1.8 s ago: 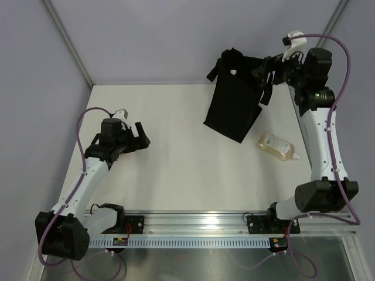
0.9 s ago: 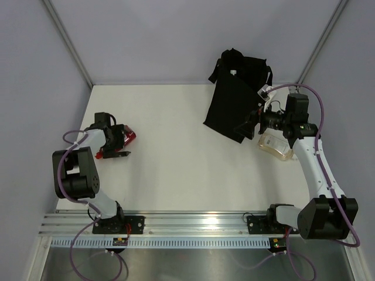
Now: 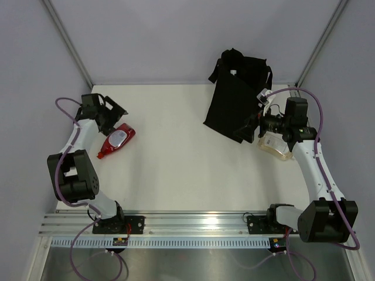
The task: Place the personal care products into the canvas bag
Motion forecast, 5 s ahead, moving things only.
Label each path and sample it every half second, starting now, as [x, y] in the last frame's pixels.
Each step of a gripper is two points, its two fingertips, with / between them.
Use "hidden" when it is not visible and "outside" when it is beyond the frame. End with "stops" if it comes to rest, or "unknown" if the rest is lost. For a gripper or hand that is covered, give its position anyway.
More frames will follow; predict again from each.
red dish soap bottle: [117, 140] [117, 140] [117, 141] [117, 141] [123, 136] [149, 138] [172, 142] [178, 126] [181, 123] [182, 121] [193, 109]
robot's left gripper: [115, 129]/[126, 114] [104, 130]/[123, 132] [113, 130]/[129, 138] [110, 134]/[126, 142] [122, 135]/[127, 135] [156, 143]/[159, 142] [176, 143]/[177, 141] [181, 126]/[181, 121] [183, 122]/[182, 117] [181, 117]/[181, 112] [173, 119]/[180, 116]
robot's right gripper: [234, 133]/[244, 121] [235, 133]/[245, 122] [236, 133]/[246, 122] [238, 133]/[247, 121] [240, 133]/[249, 121] [219, 148]/[223, 135] [184, 143]/[193, 141] [178, 130]/[184, 135] [177, 125]/[178, 129] [177, 124]/[178, 126] [187, 120]/[188, 121]

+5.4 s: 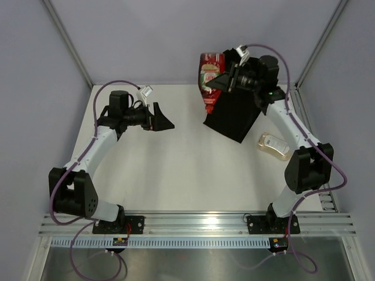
red dish soap bottle: [211, 80] [246, 35] hidden hidden hidden hidden hidden hidden hidden hidden hidden
clear amber soap bottle: [277, 146] [277, 146] [277, 146] [277, 146] [277, 146] [277, 146] [277, 147] [274, 149] [271, 144] [258, 69] [249, 64]
robot's left gripper: [164, 124]/[174, 126] [155, 135]/[167, 141] [152, 140]/[165, 147] [151, 143]/[164, 151] [151, 146]/[164, 154] stops
robot's right gripper: [207, 84]/[209, 84] [240, 41]/[246, 40] [237, 98]/[244, 94] [266, 75]/[289, 63] [276, 152]/[287, 137] [278, 150]/[287, 136] [272, 155]/[279, 142] [272, 159]/[278, 147] [267, 158]/[271, 143] [245, 81]/[257, 66] [237, 64]/[253, 61]

